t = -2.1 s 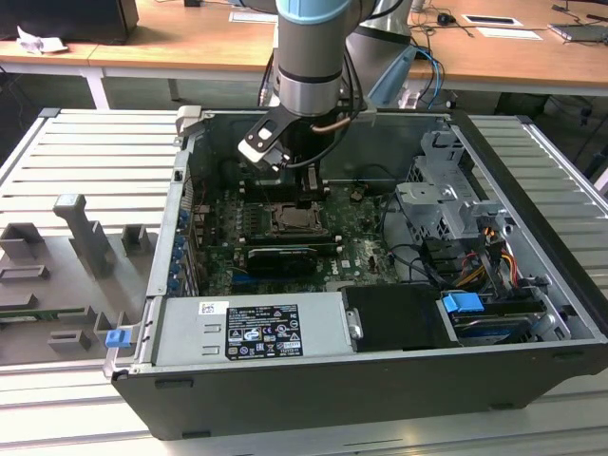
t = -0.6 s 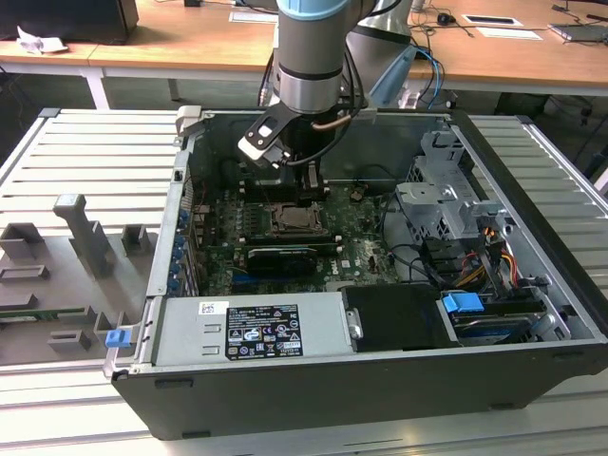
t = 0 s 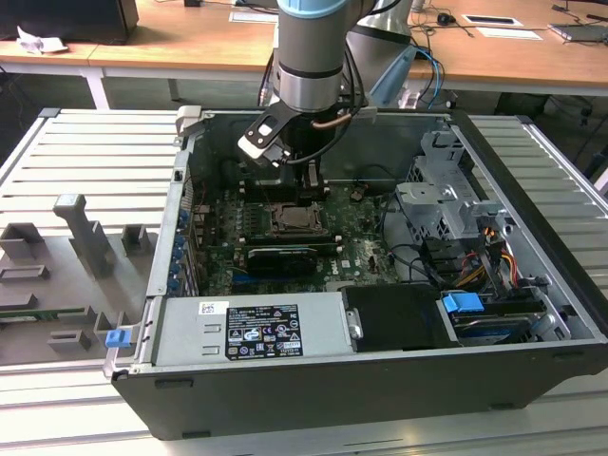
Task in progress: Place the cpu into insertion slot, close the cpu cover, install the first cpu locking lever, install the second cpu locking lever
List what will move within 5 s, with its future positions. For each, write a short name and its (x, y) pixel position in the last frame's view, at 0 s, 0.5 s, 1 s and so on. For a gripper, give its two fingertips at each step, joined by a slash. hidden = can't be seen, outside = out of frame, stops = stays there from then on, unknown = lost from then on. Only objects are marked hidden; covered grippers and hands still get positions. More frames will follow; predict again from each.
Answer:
gripper: (304, 209)/(304, 208) (304, 208)/(304, 207) (304, 207)/(304, 207) (304, 207)/(304, 206) (304, 206)/(304, 206) (304, 206)/(304, 206) (304, 205)/(304, 205) (305, 198)/(304, 198) stops

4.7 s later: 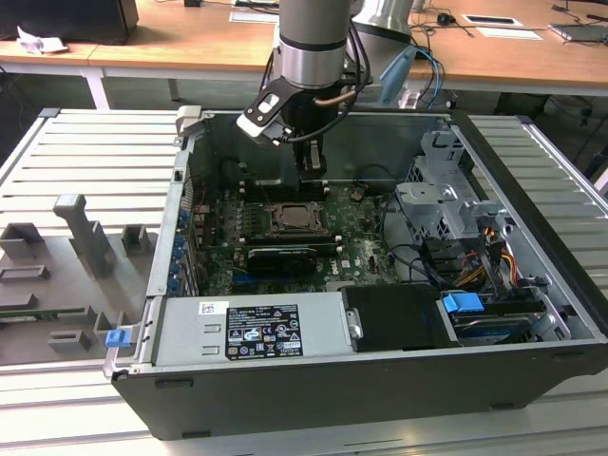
gripper: (305, 195)/(305, 194) (305, 194)/(305, 194) (305, 193)/(305, 193) (305, 192)/(305, 192) (305, 191)/(305, 191) (305, 190)/(305, 189) (305, 188)/(305, 188) (306, 185)/(306, 184) (306, 181)/(306, 180) (307, 175)/(307, 175) (307, 173)/(307, 172)

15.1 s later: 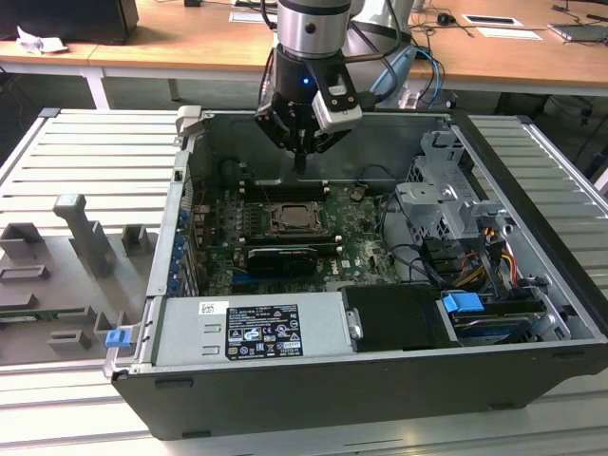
gripper: (300, 175)/(299, 175) (299, 176)/(299, 176) (297, 177)/(296, 177) (293, 177)/(292, 177) (291, 179)/(291, 179) (285, 182)/(284, 182) (284, 183)/(283, 183) (282, 184)/(282, 184) (280, 185)/(280, 185) (269, 186)/(268, 186) (264, 188)/(263, 188)

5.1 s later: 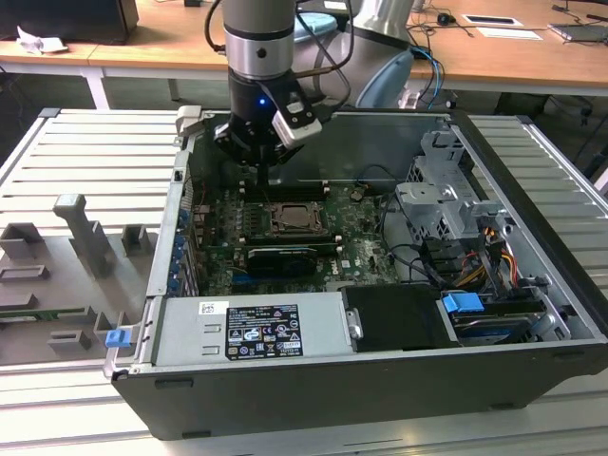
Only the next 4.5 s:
gripper: (263, 188)/(262, 188) (255, 190)/(254, 190) (250, 192)/(250, 192) (249, 192)/(248, 192) (249, 189)/(248, 189) (248, 188)/(248, 188) (248, 188)/(247, 188) (247, 185)/(247, 185) (253, 185)/(252, 185) (261, 185)/(260, 185)

